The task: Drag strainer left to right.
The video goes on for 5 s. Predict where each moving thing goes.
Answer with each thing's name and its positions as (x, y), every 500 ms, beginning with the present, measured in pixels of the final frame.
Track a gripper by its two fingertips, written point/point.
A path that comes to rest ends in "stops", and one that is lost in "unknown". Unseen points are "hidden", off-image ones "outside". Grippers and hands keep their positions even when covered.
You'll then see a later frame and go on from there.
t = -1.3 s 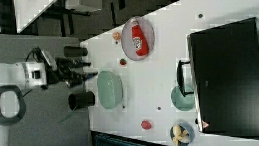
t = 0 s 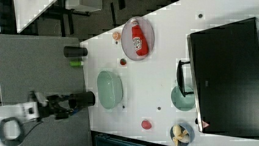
green oval strainer: (110, 90) (110, 90) (110, 90) (111, 91) (112, 91) (116, 90) (120, 89) (125, 88) (132, 86) (140, 85) (147, 85)
black robot gripper: (74, 96)/(81, 109) (91, 94)/(97, 107) (102, 92)/(106, 105) (109, 89)/(112, 103) (115, 86)/(117, 101) (119, 83)/(121, 100) (123, 81)/(125, 98) (129, 78)/(131, 96) (137, 76)/(139, 95) (146, 74)/(148, 93) (154, 73)/(156, 93)

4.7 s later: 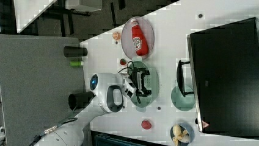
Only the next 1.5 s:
green oval strainer: (143, 84) (150, 85) (153, 85) (156, 85)
black robot gripper: (149, 73)/(151, 93) (157, 73)/(159, 93) (159, 73)/(162, 91) (158, 72)/(164, 88)

